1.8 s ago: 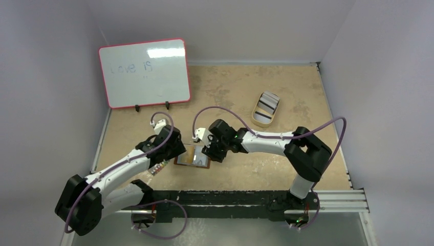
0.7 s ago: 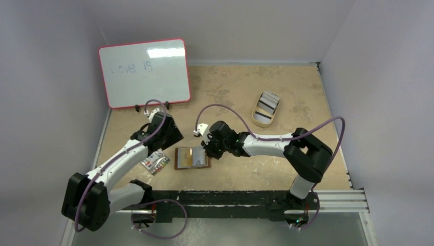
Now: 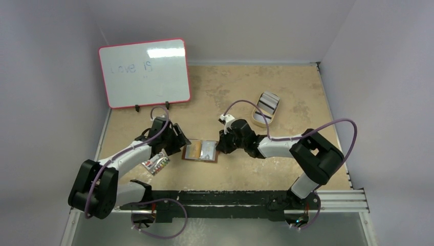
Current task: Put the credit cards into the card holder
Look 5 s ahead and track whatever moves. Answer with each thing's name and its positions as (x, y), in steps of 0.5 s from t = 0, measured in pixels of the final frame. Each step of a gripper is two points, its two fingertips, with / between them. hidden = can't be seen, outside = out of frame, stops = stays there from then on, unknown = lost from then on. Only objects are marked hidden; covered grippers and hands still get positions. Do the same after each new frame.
brown leather card holder: (201, 150) (204, 149) (206, 149) stops
robot's left gripper: (180, 149)/(190, 143) (188, 143)/(194, 137) (201, 145)/(203, 140) (206, 144)/(210, 139) (206, 141)/(209, 139) (207, 143)/(209, 142) stops
robot's right gripper: (216, 147)/(216, 147) (216, 148)/(216, 148) (214, 145)/(214, 144) (216, 144)/(218, 142) (221, 144)/(224, 143) (218, 139)/(223, 138) (216, 143)/(220, 142) (216, 146)/(218, 146) (217, 150)/(218, 150) (218, 155)/(219, 155) (220, 149)/(221, 148)

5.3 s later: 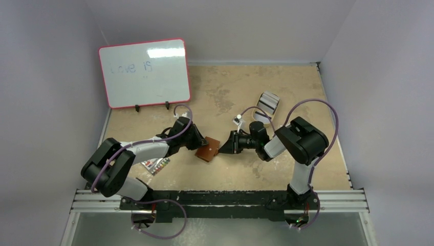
robot's left gripper: (205, 143)/(207, 142) (205, 143)/(207, 142) (205, 142)/(207, 141) (204, 141)/(207, 140) (203, 140)/(206, 138) (191, 143)/(198, 140) (198, 152)/(202, 151) (207, 144)/(208, 143) (203, 140)/(204, 139) (198, 143)/(202, 141) (198, 147)/(205, 144)
robot's right gripper: (218, 150)/(219, 150) (217, 148)/(217, 148) (217, 150)/(217, 150) (214, 154)/(214, 154) (214, 149)/(214, 149) (217, 139)/(221, 138) (221, 142)/(225, 142) (222, 145)/(227, 145) (219, 141)/(223, 141) (218, 144)/(221, 144) (216, 138)/(220, 138)

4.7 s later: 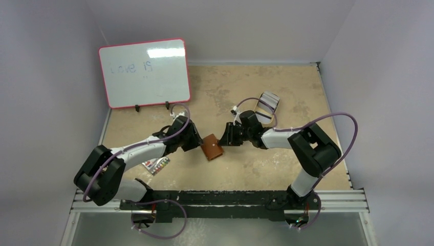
robot's left gripper: (197, 145)/(203, 143) (200, 145)/(206, 143) (206, 140)/(209, 139) stops
robot's right gripper: (218, 144)/(221, 144) (217, 138)/(219, 138) (217, 140)/(220, 140) (215, 137)/(220, 137) (214, 137)/(220, 137) (219, 136)/(222, 136) (215, 139)/(221, 137) (219, 139)/(222, 138) (222, 139)/(222, 139) (226, 139)/(226, 139) (227, 138)/(228, 138)

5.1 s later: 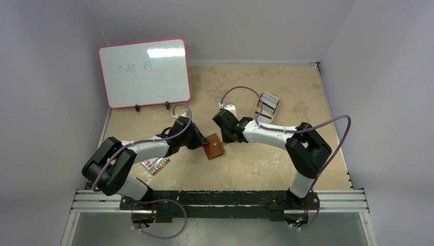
robot's left gripper: (205, 143)/(207, 141) (204, 143)/(206, 142) (203, 144)/(206, 142) (203, 144)/(206, 142) (203, 144)/(206, 143) (196, 148)/(202, 146) (198, 149)/(205, 146) (202, 149)/(207, 147) (199, 147)/(204, 144) (196, 150)/(200, 148) (198, 149)/(201, 148)
robot's right gripper: (228, 138)/(228, 138) (228, 140)/(229, 139) (230, 139)/(231, 139) (227, 141)/(228, 141) (227, 140)/(227, 140) (225, 138)/(225, 138) (215, 141)/(215, 141) (215, 146)/(215, 146) (213, 146)/(213, 146) stops

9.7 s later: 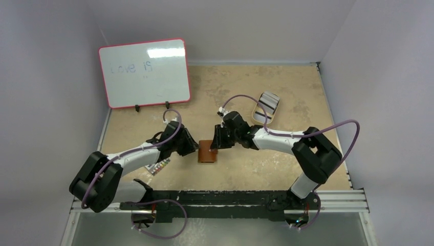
robot's right gripper: (211, 147)/(214, 147) (210, 149)/(213, 149) (209, 149)/(211, 149) (212, 150)/(214, 150) (214, 152)/(215, 152) (214, 151)/(216, 151) (213, 149)/(215, 148) (212, 148)/(213, 148) (213, 149)/(214, 149) (214, 152)/(214, 152) (212, 155)/(212, 155)

